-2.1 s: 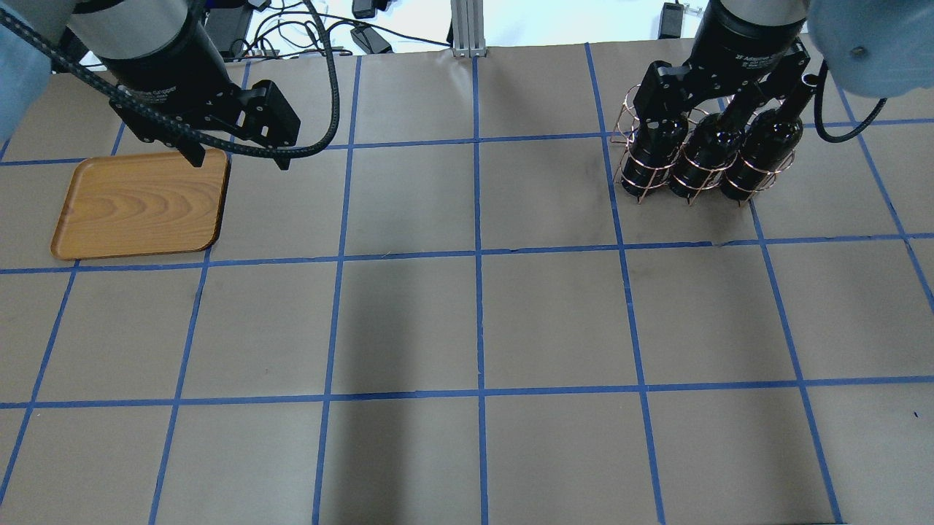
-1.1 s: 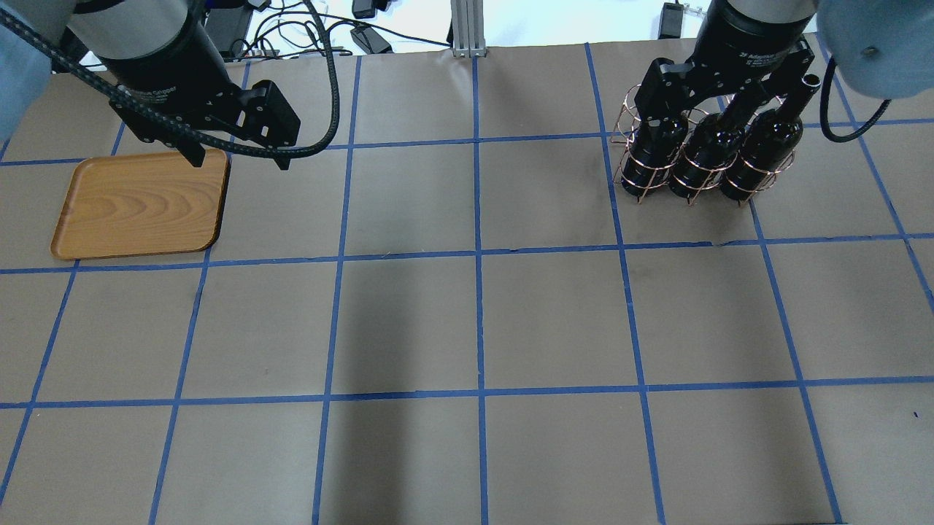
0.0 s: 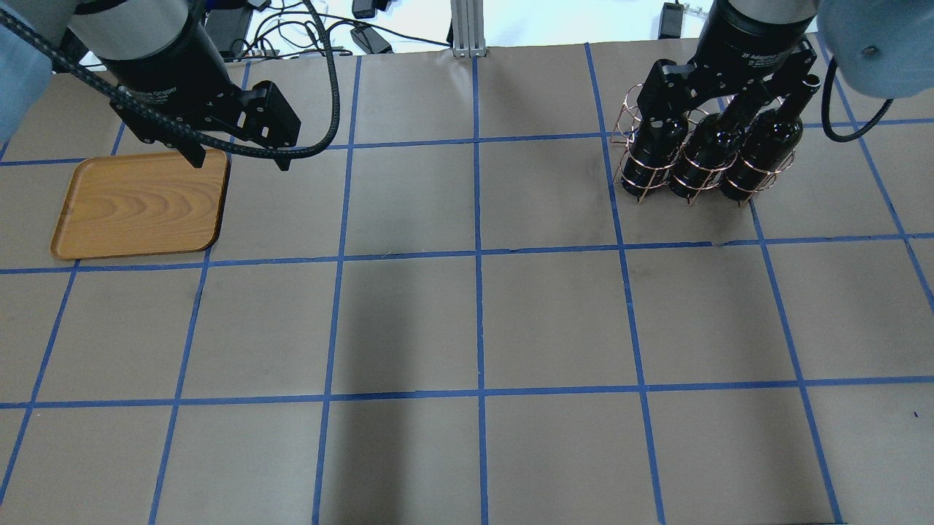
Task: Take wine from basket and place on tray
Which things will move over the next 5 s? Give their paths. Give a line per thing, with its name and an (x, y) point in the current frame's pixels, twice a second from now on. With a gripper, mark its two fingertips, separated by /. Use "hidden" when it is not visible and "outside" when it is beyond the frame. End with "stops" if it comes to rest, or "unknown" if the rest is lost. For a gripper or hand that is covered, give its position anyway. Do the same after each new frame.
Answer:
robot's right gripper: (659, 131)/(736, 121) (661, 129)/(738, 118) (694, 112)/(770, 100) (728, 96)/(795, 81) (722, 95)/(781, 79) (713, 102)/(767, 88) (711, 110)/(764, 98) (712, 121)/(763, 109) (718, 122)/(755, 113) (739, 114)/(739, 114) (726, 106)/(755, 99)

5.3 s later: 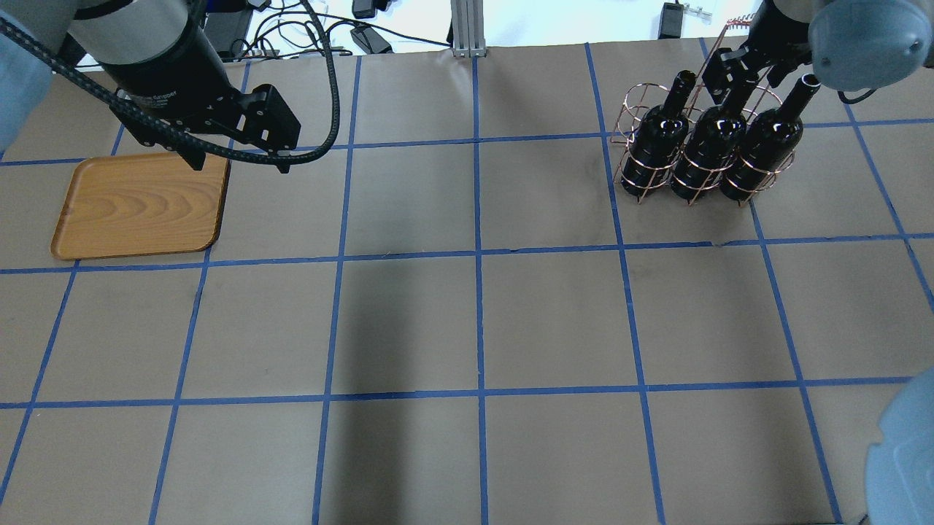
dark wine bottle: (714, 143) (714, 143) (714, 143) (714, 143) (714, 143) (714, 143) (716, 142) (717, 138) (718, 126) (718, 114) (654, 132)
robot's right gripper: (719, 95)/(771, 81) (720, 92)/(765, 81) (724, 94)/(765, 85) (730, 94)/(771, 86) (726, 93)/(762, 88) (730, 96)/(754, 93) (732, 96)/(753, 93) (741, 89)/(763, 85) (770, 73)/(797, 69) (742, 66)/(771, 61) (617, 97)/(645, 96)

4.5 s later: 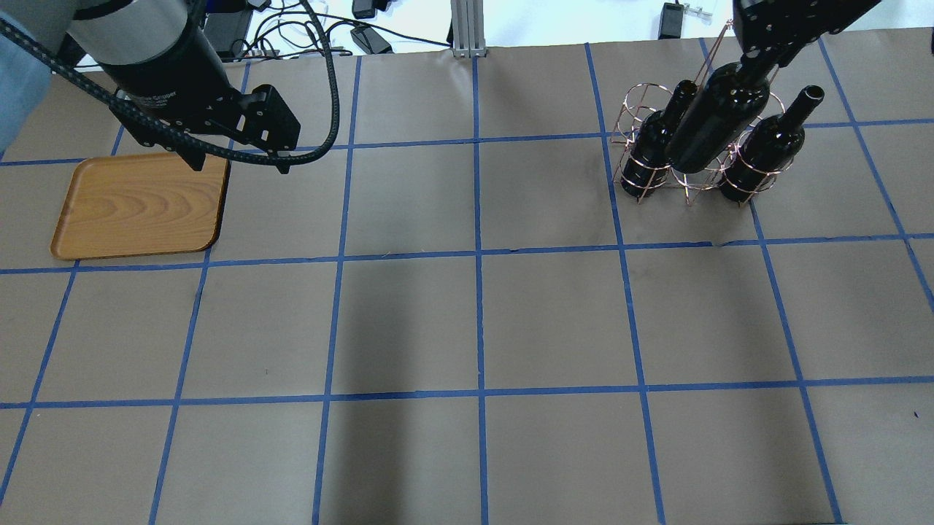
dark wine bottle: (719, 114) (662, 129) (493, 194) (439, 230) (395, 262) (377, 279) (378, 286) stops
robot's left gripper: (204, 164)/(284, 165) (204, 164)/(284, 165) (196, 164)/(277, 165) (163, 158)/(244, 162) (153, 156)/(233, 160) (132, 156)/(213, 159) (134, 163)/(214, 168) (132, 166)/(213, 170) (148, 180)/(228, 178) (227, 198)/(305, 188) (287, 238)/(361, 231)
robot's right gripper: (747, 65)/(776, 60) (624, 95)/(653, 94) (486, 150)/(512, 151) (415, 199)/(440, 200) (367, 233)/(391, 234) (358, 254)/(382, 256) (357, 256)/(385, 257) (351, 222)/(412, 229) (457, 146)/(529, 158) (578, 101)/(653, 108) (607, 112)/(682, 108)

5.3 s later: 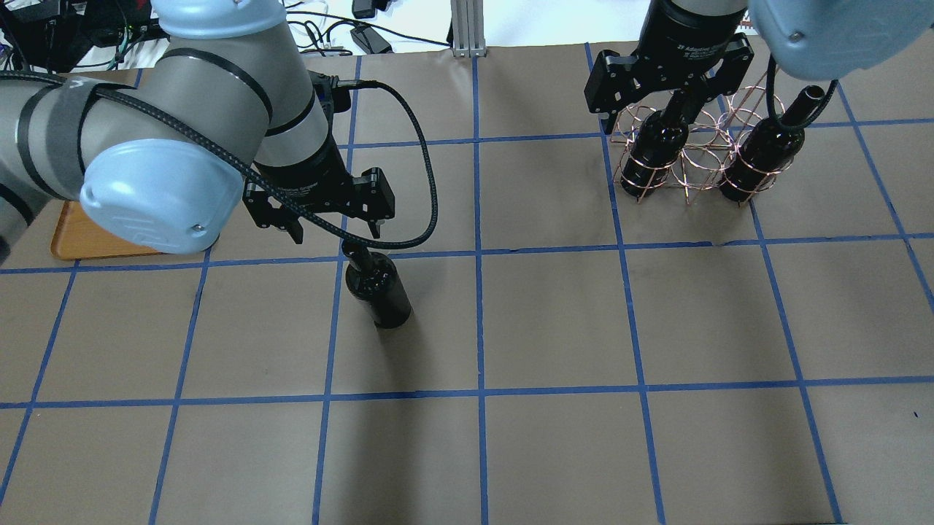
dark wine bottle: (378, 287) (378, 287) (378, 287) (378, 287) (378, 287) (378, 287) (378, 287) (377, 289) (356, 263) (282, 226) (180, 191)
robot's left gripper: (302, 237)/(373, 231) (312, 240)/(380, 234) (318, 246)/(380, 241) (323, 248)/(383, 243) (329, 249)/(381, 245) (333, 253)/(378, 249) (339, 258)/(382, 253) (348, 262)/(372, 259) (334, 247)/(358, 244) (248, 178)/(274, 177) (119, 152)/(144, 152)
robot's right gripper: (609, 123)/(683, 116) (611, 133)/(686, 125) (620, 139)/(696, 130) (634, 143)/(712, 131) (635, 126)/(716, 116) (625, 126)/(706, 118) (617, 134)/(696, 127) (621, 144)/(701, 136) (621, 145)/(701, 137) (621, 147)/(702, 140) (622, 153)/(702, 147)

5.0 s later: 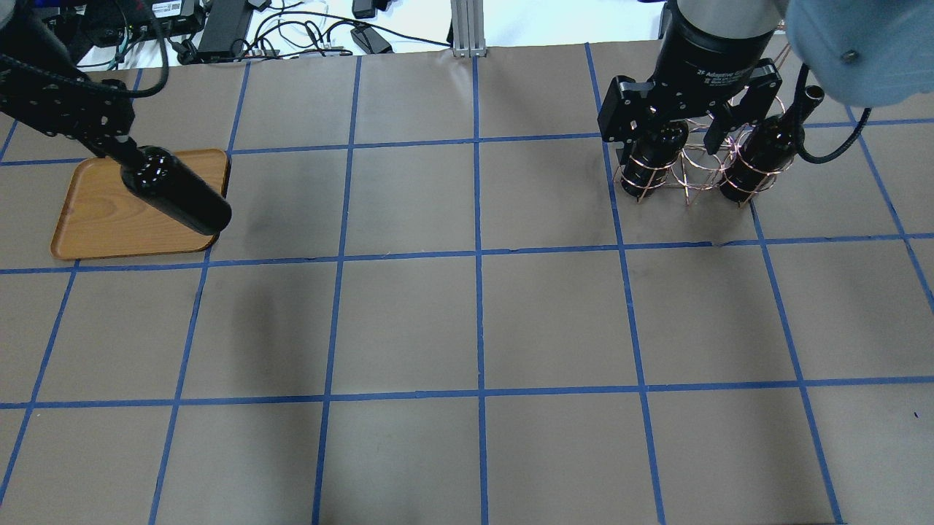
dark wine bottle: (172, 188) (134, 164) (120, 159) (122, 165) stops
robot's left gripper: (110, 152)/(135, 151) (46, 125)/(68, 125) (52, 123)/(72, 123) (53, 132)/(73, 132) (57, 137)/(76, 136) (56, 138)/(81, 138) (36, 124)/(83, 124) (88, 106)/(150, 106) (213, 123)/(286, 117) (238, 140)/(316, 136) (224, 138)/(305, 135)

